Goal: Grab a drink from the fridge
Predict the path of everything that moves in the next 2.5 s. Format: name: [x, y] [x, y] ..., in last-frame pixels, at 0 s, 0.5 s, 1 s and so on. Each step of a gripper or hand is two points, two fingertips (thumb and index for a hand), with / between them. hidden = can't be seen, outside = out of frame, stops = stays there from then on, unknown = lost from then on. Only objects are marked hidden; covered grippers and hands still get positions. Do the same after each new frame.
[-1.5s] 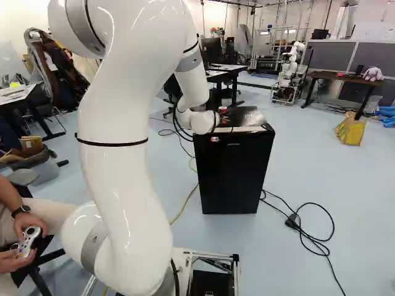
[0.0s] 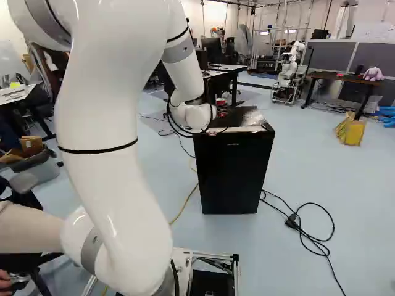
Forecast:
red soda can: [221, 106] [212, 112] [202, 117] [193, 126] [186, 134] [182, 139]
robot gripper: [217, 109]/[226, 111] [207, 114]/[218, 116] [197, 119]/[209, 122] [187, 127]/[200, 130] [180, 136]/[193, 138] [176, 140]/[190, 143]
human hand on the left: [11, 277]/[14, 284] [11, 276]/[14, 283] [12, 275]/[15, 282] [17, 272]/[20, 279] [20, 270]/[23, 277] [18, 271]/[22, 277]

